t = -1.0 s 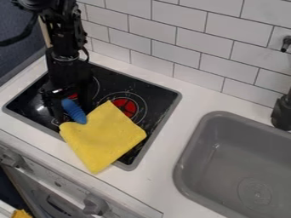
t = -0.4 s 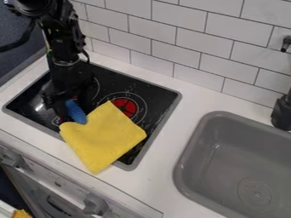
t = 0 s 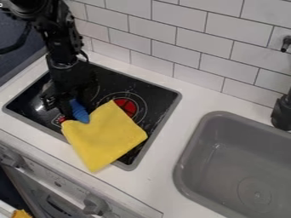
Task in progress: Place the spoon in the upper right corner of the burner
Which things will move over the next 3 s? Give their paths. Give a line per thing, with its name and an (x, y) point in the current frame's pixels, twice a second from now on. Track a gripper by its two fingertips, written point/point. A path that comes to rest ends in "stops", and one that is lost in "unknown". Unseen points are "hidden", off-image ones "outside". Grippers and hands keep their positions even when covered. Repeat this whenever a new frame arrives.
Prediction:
metal spoon with blue handle: (70, 102) (75, 97) (101, 89) (127, 88) (137, 89) (147, 90) (153, 91)
black robot gripper: (70, 117)/(85, 108) (75, 112)/(90, 102) (101, 104)/(115, 93) (127, 103)/(142, 91) (138, 106)/(154, 93) (148, 109)/(166, 95) (154, 111)/(174, 96)

